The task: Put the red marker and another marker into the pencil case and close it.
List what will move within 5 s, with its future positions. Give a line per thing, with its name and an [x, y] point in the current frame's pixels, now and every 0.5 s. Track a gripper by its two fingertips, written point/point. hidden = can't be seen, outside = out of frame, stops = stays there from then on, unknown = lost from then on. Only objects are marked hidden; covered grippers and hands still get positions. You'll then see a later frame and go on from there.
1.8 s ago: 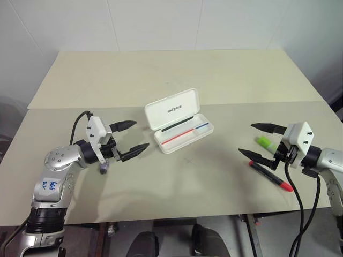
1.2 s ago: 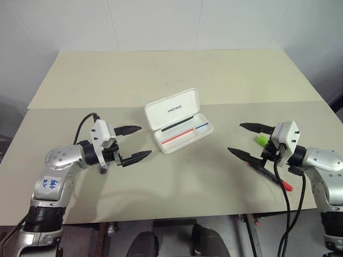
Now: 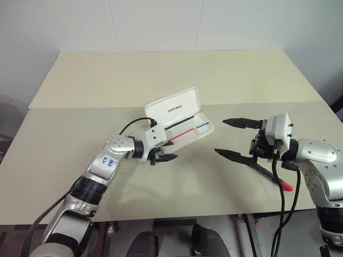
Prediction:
white pencil case: [180, 120] [187, 122] [195, 139] [194, 140] [193, 141] [194, 144] stops
red and black marker: [271, 176] [271, 176] [271, 176] [271, 176] [271, 176] [271, 176] [271, 176] [271, 176] [271, 176] [268, 177] [249, 155]
left gripper: [174, 143]/[178, 156] [176, 149]/[178, 153] [178, 165]/[180, 170] [177, 161]/[180, 173] [176, 156]/[181, 176] [176, 156]/[180, 179] [177, 152]/[181, 178] [172, 145]/[175, 174] [154, 134]/[157, 163] [152, 129]/[155, 159] [151, 130]/[154, 159]
right gripper: [222, 121]/[214, 149] [223, 116]/[214, 145] [223, 116]/[214, 145] [221, 116]/[211, 144] [218, 116]/[209, 144] [228, 123]/[219, 149] [248, 135]/[237, 158] [269, 149]/[257, 170] [276, 164]/[266, 182] [270, 172]/[264, 180] [250, 151]/[246, 159]

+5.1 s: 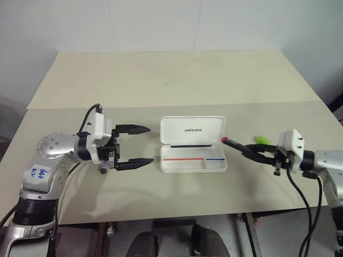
red and black marker: [245, 150] [192, 150] [191, 153] stops
green highlighter: [273, 149] hidden hidden hidden [273, 149] [272, 149] [270, 148] [268, 147] [247, 148] [215, 157] [186, 164]
left gripper: [151, 130]/[154, 160] [148, 132]/[152, 161] [149, 132]/[154, 162] [153, 131]/[157, 161] [158, 130]/[162, 160] [162, 129]/[165, 159] [166, 128]/[169, 158] [170, 128]/[172, 158] [163, 128]/[167, 158] [151, 130]/[157, 158] [141, 131]/[150, 157]
right gripper: [245, 146]/[241, 154] [193, 146]/[192, 155] [191, 139]/[192, 161] [221, 134]/[218, 156] [259, 129]/[250, 149] [270, 133]/[260, 148] [269, 137]/[261, 148] [269, 141]/[262, 149] [246, 142]/[242, 151] [214, 150]/[212, 161] [184, 158]/[185, 170]

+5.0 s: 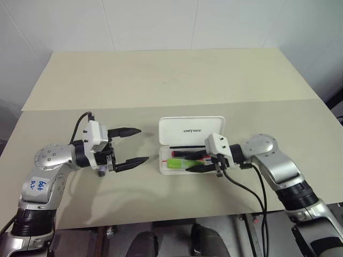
small purple eraser: [103, 168] [103, 168] [103, 168] [103, 168] hidden hidden [103, 168] [103, 158] [118, 147] [156, 144] [192, 147]
left gripper: [141, 131]/[150, 157] [143, 131]/[151, 158] [143, 130]/[151, 157] [138, 131]/[149, 156] [119, 139]/[137, 154] [104, 152]/[126, 160] [95, 163]/[114, 164] [98, 155]/[110, 154] [115, 144]/[124, 145] [155, 140]/[162, 144] [192, 143]/[198, 149]
right gripper: [184, 158]/[185, 170] [177, 160]/[179, 171] [172, 155]/[177, 175] [182, 148]/[188, 174] [204, 136]/[208, 164] [213, 131]/[216, 158] [219, 127]/[222, 154] [219, 126]/[222, 153] [224, 123]/[224, 149] [238, 123]/[235, 149] [249, 127]/[245, 153]

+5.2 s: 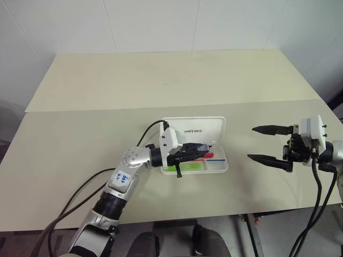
white pencil case: [193, 145] [193, 145] [193, 145] [193, 145] [193, 145] [193, 145] [193, 145] [194, 145] [195, 150] [195, 158] [194, 159]
small purple eraser: [203, 148] [217, 156] [222, 162] [220, 165] [220, 166] [220, 166] [220, 166] [220, 166] [220, 166] [220, 166] hidden
left gripper: [204, 145]/[209, 151] [217, 152]/[221, 159] [224, 157]/[228, 165] [227, 154]/[230, 173] [218, 147]/[222, 173] [185, 135]/[190, 155] [149, 122]/[151, 128] [151, 111]/[152, 113] [168, 124]/[170, 126] [179, 146]/[180, 149] [195, 163]/[196, 166]
right gripper: [252, 129]/[247, 155] [255, 131]/[249, 158] [254, 133]/[248, 160] [253, 132]/[247, 158] [251, 130]/[244, 157] [250, 128]/[243, 155] [252, 125]/[247, 152] [248, 124]/[244, 151] [245, 122]/[240, 150] [243, 121]/[238, 149] [239, 119]/[233, 148]

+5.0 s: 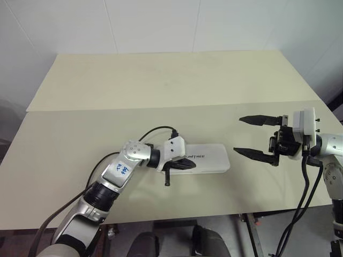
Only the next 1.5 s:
left gripper: [195, 163]/[196, 166] [191, 159]/[192, 162] [151, 137]/[156, 145] [131, 129]/[144, 153]
right gripper: [239, 119]/[233, 148] [238, 118]/[232, 147] [235, 122]/[229, 147] [247, 128]/[242, 153]

